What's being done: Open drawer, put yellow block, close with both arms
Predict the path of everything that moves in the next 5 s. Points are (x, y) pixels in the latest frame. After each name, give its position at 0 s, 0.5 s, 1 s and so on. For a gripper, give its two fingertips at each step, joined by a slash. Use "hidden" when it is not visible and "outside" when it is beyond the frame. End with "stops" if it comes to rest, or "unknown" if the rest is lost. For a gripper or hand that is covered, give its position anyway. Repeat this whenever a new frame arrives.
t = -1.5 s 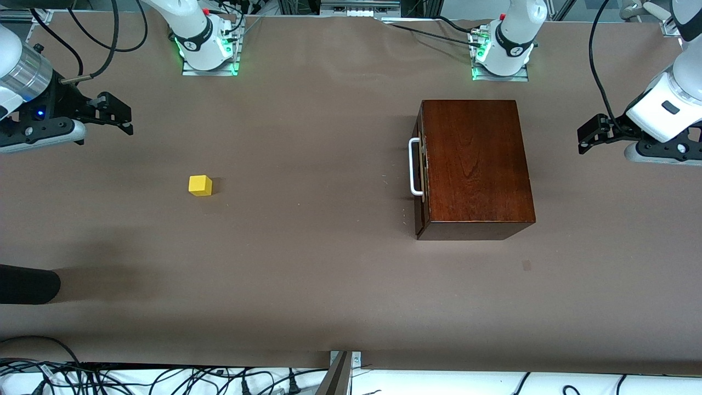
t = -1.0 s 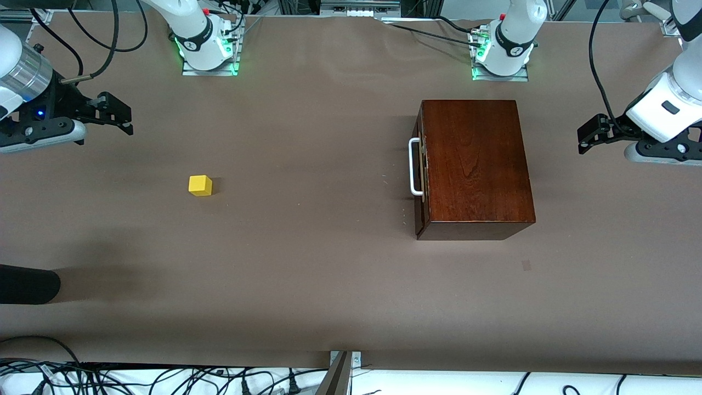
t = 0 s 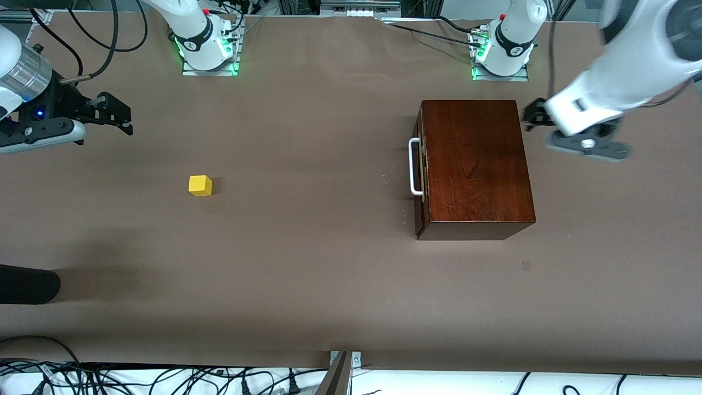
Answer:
wooden drawer with white handle: (463, 169) (463, 169) (463, 169) (463, 169) (463, 169) (463, 169) (461, 169) (457, 169) (448, 169) (429, 169) (423, 169)
robot's left gripper: (531, 127)/(573, 136) (427, 142)/(466, 145) (383, 153)/(418, 153) (385, 158)/(418, 159) (390, 159)/(422, 161) (389, 159)/(420, 161) (385, 162)/(416, 163) (384, 163)/(414, 164) (364, 164)/(394, 166) (347, 161)/(377, 163) (340, 158)/(371, 161)

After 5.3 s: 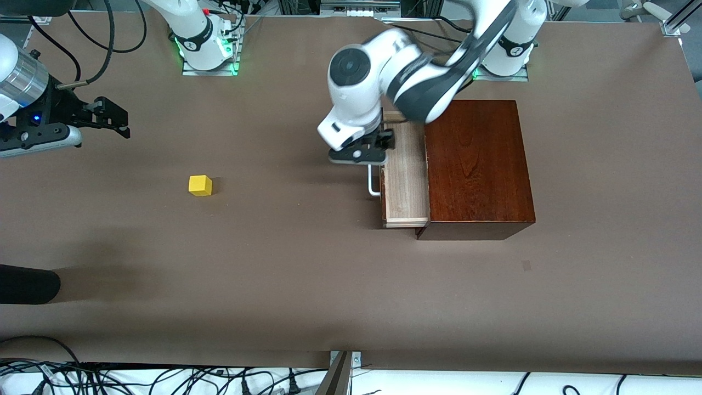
yellow block: (200, 185) (200, 185) (200, 185) (200, 185) (200, 185) (200, 185) (199, 186) (198, 187) (191, 187) (239, 166) (322, 153)
robot's left gripper: (349, 148)/(382, 150) (452, 160)/(493, 152) (541, 160)/(588, 157) (582, 161)/(631, 164) (591, 149)/(638, 151) (583, 148)/(630, 151) (576, 143)/(623, 147) stops
robot's right gripper: (82, 143)/(126, 135) (97, 161)/(140, 152) (138, 188)/(175, 180) (163, 192)/(196, 187) (174, 192)/(204, 189) (181, 189)/(209, 187) (188, 189)/(208, 188) (189, 191)/(206, 190) (176, 192)/(195, 189) (220, 184)/(240, 174) (317, 163)/(330, 147)

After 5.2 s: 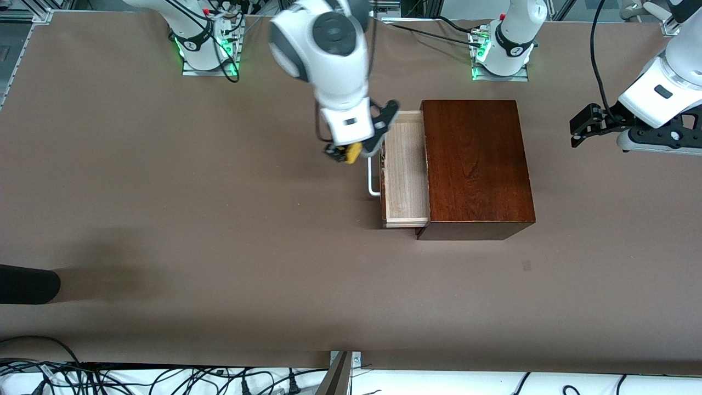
yellow block: (350, 151) (382, 138) (392, 138) (396, 145) (397, 149) stops
robot's left gripper: (575, 143)/(622, 147) (575, 143)/(622, 147) (575, 143)/(622, 147) (575, 143)/(622, 147) (575, 143)/(622, 147) (575, 143)/(622, 147) (575, 143)/(622, 147) (575, 143)/(622, 147) (575, 144)/(623, 148) (576, 147)/(623, 151) (536, 132)/(582, 141)
robot's right gripper: (342, 159)/(353, 142) (387, 145)/(390, 128) (398, 149)/(398, 133) (400, 153)/(399, 137) (401, 158)/(400, 142) (400, 161)/(399, 146) (399, 165)/(398, 142) (401, 162)/(402, 135) (330, 171)/(346, 138) (220, 184)/(255, 151) (122, 167)/(165, 138)

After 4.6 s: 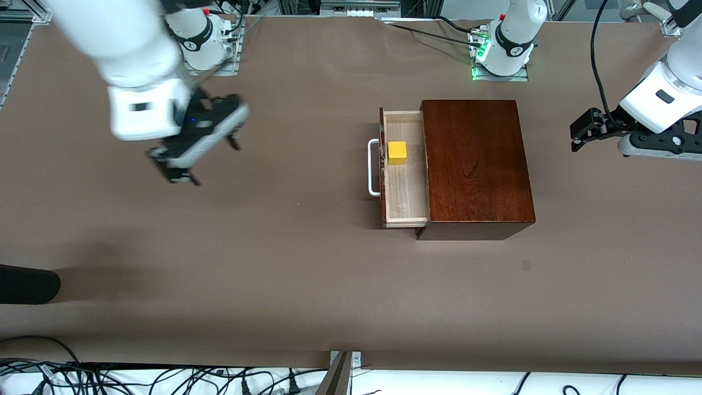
wooden drawer with white handle: (422, 169) (422, 169) (422, 169) (422, 169) (423, 169) (423, 169) (439, 169) (456, 169) (460, 169) stops
robot's left gripper: (575, 147)/(622, 151) (516, 130)/(560, 141) (418, 117)/(441, 148) (368, 127)/(370, 161) (360, 147)/(357, 176) (366, 153)/(364, 181) (382, 150)/(381, 180) (406, 150)/(407, 180) (409, 150)/(409, 181) (410, 149)/(410, 180) (407, 143)/(411, 175)
robot's right gripper: (197, 182)/(234, 150) (108, 160)/(151, 133) (90, 144)/(132, 128) (83, 145)/(127, 135) (80, 148)/(125, 138) (74, 149)/(120, 140) stops

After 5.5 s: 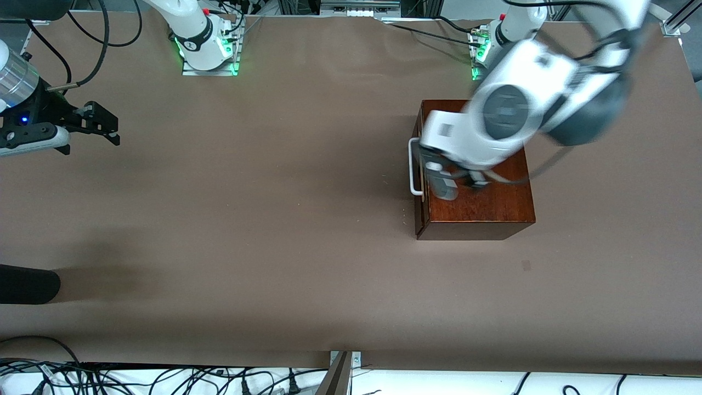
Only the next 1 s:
robot's left gripper: (448, 147)/(466, 181) (521, 156)/(557, 182) (561, 167)/(609, 171)

